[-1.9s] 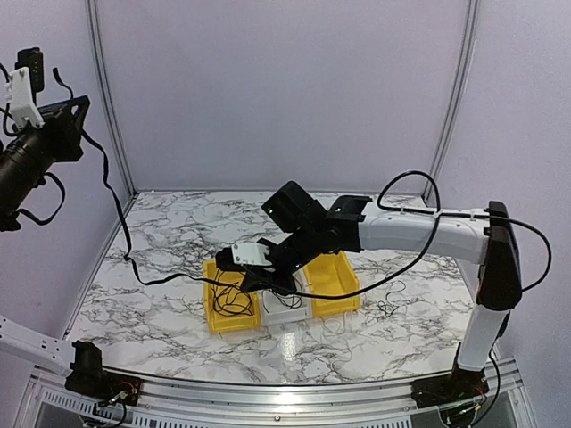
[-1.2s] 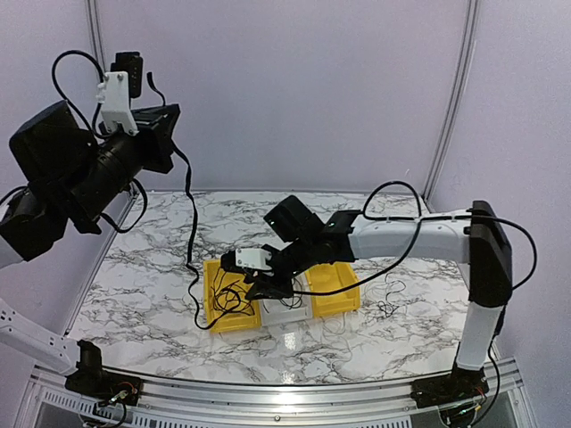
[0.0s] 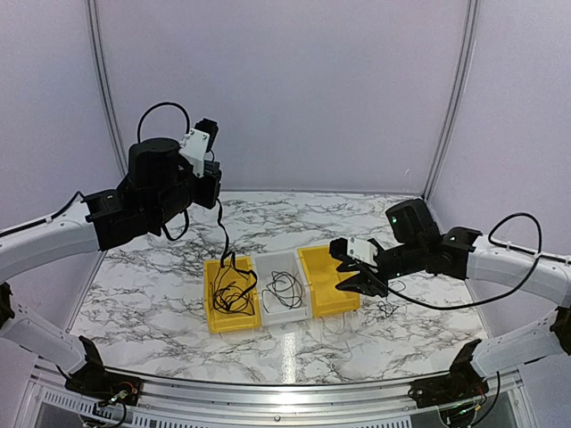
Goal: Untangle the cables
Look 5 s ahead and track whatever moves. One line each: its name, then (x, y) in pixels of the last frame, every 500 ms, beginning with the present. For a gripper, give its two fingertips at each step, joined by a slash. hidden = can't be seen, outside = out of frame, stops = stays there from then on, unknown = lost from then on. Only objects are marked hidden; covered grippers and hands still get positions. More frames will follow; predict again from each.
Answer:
thick flat black cable: (227, 254) (229, 270) (231, 281) (233, 286) (233, 289) (231, 288) (229, 287) (228, 288) (228, 287) (233, 288) (235, 289)
robot's left gripper: (216, 166)/(217, 166) (185, 172)/(186, 172) (233, 228)/(233, 228) (225, 256)/(225, 256) (227, 263)/(233, 265) (215, 248)/(223, 250) (200, 257)/(207, 259) (177, 248)/(185, 248) (171, 247)/(180, 247) (168, 247)/(183, 246) (195, 251)/(212, 247)
robot's right gripper: (338, 286)/(339, 270) (328, 286)/(329, 271) (320, 284)/(321, 269) (316, 295)/(316, 280) (314, 300)/(314, 285) (285, 294)/(285, 276) (251, 295)/(252, 278) (231, 291)/(233, 281) (232, 292)/(234, 282) (252, 273)/(255, 255) (308, 268)/(313, 252)

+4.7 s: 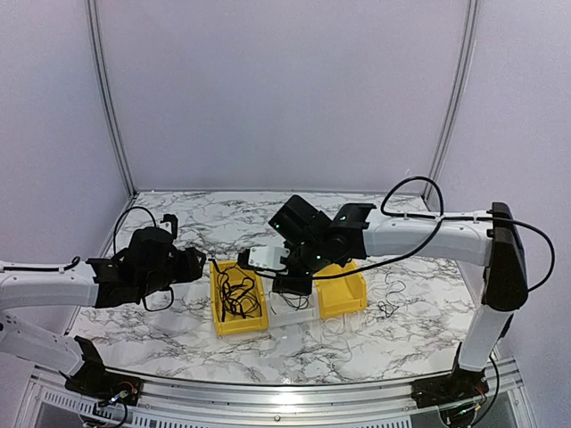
robot's left gripper: (186, 260)/(205, 257) (208, 244)/(224, 242) (243, 246)/(262, 249) (182, 251)/(200, 239) (201, 254)/(208, 239) (204, 259)/(210, 244) (212, 256)/(213, 252) (210, 239)/(210, 239) (223, 250)/(223, 250) (236, 262)/(236, 262) (247, 274)/(247, 275)
robot's right gripper: (277, 289)/(280, 271) (373, 249)/(381, 236) (389, 265)/(398, 252) (384, 266)/(393, 254) (384, 268)/(393, 256) (383, 268)/(392, 256) (383, 269)/(392, 258) (383, 270)/(391, 259) (382, 271)/(391, 260) stops

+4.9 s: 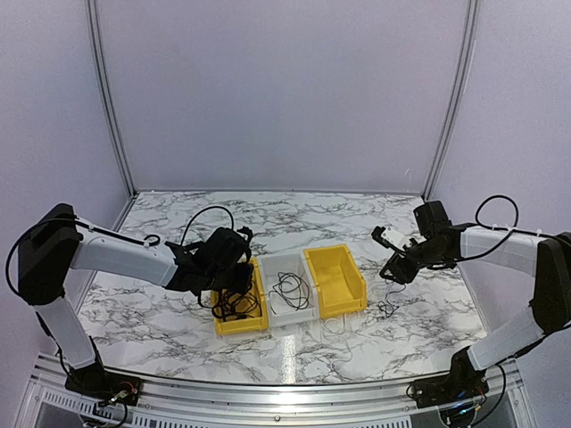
thin black cable: (390, 297) (390, 297) (390, 297) (390, 297) (390, 297) (395, 273) (404, 241) (410, 255) (417, 224) (420, 177) (436, 160)
very thin white wire: (385, 298) (385, 298) (385, 298) (385, 298) (385, 298) (387, 280) (390, 266) (398, 291) (404, 278) (400, 259) (399, 252)
robot's left gripper: (245, 274)/(245, 274) (237, 270)/(251, 275) (228, 241)/(249, 247) (246, 240)/(267, 248) (252, 244)/(272, 252) (276, 245)/(297, 256) (371, 224)/(394, 243) (395, 206)/(412, 218) (406, 245)/(418, 254) (409, 272)/(409, 272) (396, 296)/(400, 299)
robot's right gripper: (382, 275)/(390, 264) (381, 275)/(389, 265) (383, 272)/(391, 261) (387, 273)/(395, 262) (387, 278)/(390, 272) (393, 258)/(393, 258) (418, 177)/(418, 177) (419, 191)/(420, 191) (424, 160)/(424, 160) (437, 104)/(437, 104) (475, 61)/(475, 61)

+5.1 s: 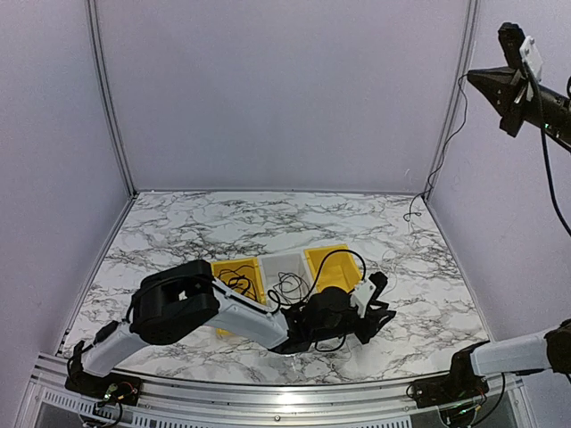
thin black cable: (440, 159) (437, 171) (428, 173) (454, 126) (455, 108) (433, 125) (408, 161) (345, 203) (316, 225) (298, 248) (292, 275)
very thin white wire: (398, 252) (404, 260) (399, 271) (396, 283) (396, 294) (397, 301) stops
robot's left gripper: (386, 306)/(393, 313) (391, 246)/(414, 258) (402, 232)/(418, 235) (408, 257)/(408, 257) (407, 283)/(417, 288) (404, 254)/(425, 265) (287, 260)/(312, 273) (190, 192)/(218, 193) (164, 184)/(191, 182) stops
robot's right gripper: (467, 76)/(467, 76) (455, 96)/(455, 95) (453, 96)/(453, 96) (482, 33)/(482, 33) (487, 15)/(488, 15) (457, 45)/(457, 45) (425, 86)/(425, 86) (362, 138)/(362, 138) (313, 170)/(313, 170) (292, 194)/(292, 194) (288, 248)/(288, 248)

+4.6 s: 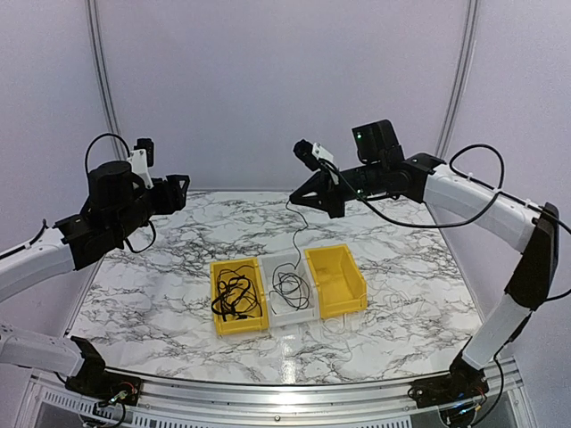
thin black cable: (294, 254) (291, 282) stops
white cable: (334, 325) (334, 325) (334, 325) (334, 325) (334, 325) (334, 325) (328, 316) (318, 300) (309, 285) (304, 270) (299, 254)
robot's left gripper: (162, 182)/(188, 179) (162, 183)/(188, 180) (164, 183)/(190, 181) (165, 184)/(191, 182) (183, 192)/(205, 193) (185, 192)/(207, 195) (185, 192)/(207, 195) (212, 203)/(234, 213) (260, 247)/(283, 271) (272, 242)/(296, 251) (294, 238)/(308, 241)
robot's right gripper: (291, 201)/(291, 201) (286, 255)/(286, 255) (277, 275)/(277, 274) (284, 267)/(286, 258) (329, 296)/(329, 287) (333, 331)/(330, 316) (329, 335)/(328, 325) (322, 303)/(322, 303) (306, 265)/(306, 264) (301, 261)/(301, 261) (299, 239)/(299, 239)

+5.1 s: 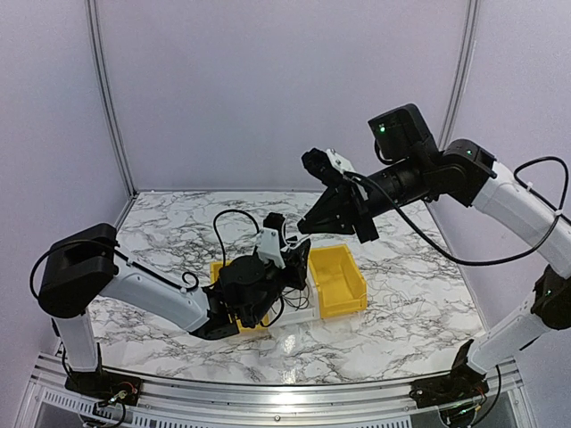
white cable: (297, 250) (312, 192) (315, 195) (311, 214) (309, 224) (317, 215) (324, 192) (337, 193) (338, 216) (340, 240) (341, 264)
robot's left gripper: (295, 239)/(307, 242) (287, 259)/(287, 259) (241, 253)/(259, 257) (281, 193)/(304, 199) (299, 198)/(310, 199) (314, 203)/(314, 203) (290, 224)/(292, 224) (242, 239)/(250, 240) (194, 225)/(205, 224) (195, 229)/(206, 228) (197, 232)/(209, 231)
robot's right gripper: (300, 229)/(300, 229) (326, 168)/(326, 168) (335, 154)/(335, 153) (316, 188)/(316, 188) (314, 197)/(314, 197) (323, 191)/(323, 191) (336, 163)/(336, 163) (354, 146)/(354, 146) (347, 201)/(347, 201) (346, 241)/(346, 241) (349, 232)/(349, 232)

